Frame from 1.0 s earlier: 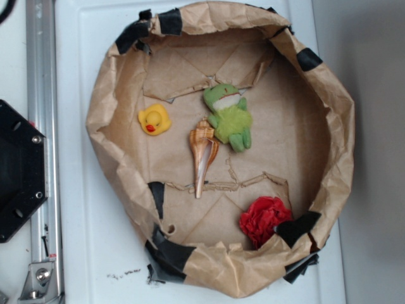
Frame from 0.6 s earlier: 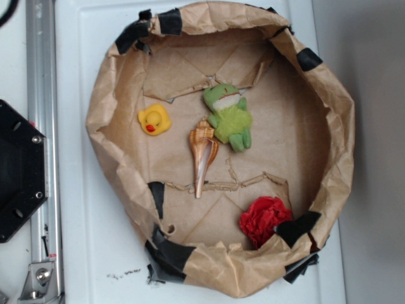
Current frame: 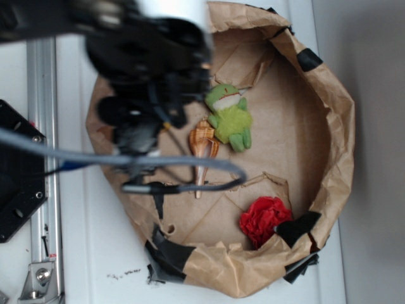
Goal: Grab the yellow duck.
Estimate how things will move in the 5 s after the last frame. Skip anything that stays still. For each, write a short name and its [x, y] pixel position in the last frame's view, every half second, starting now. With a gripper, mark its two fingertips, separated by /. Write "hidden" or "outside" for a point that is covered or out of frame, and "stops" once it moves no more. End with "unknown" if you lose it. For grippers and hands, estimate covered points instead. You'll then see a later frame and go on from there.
yellow rubber duck: [154, 120] [154, 120] [154, 120] [154, 120] [150, 117] [144, 116] [139, 117] [139, 117] hidden hidden [136, 109]
robot's right gripper: [136, 43]/[138, 122] [171, 62]/[165, 122] [161, 56]/[151, 115] [153, 44]/[145, 103] [175, 44]/[167, 99] [180, 81]/[169, 134] [164, 101]/[155, 139] [155, 88]/[146, 134] [150, 79]/[139, 135] [146, 88]/[139, 131] [141, 86]/[135, 125]

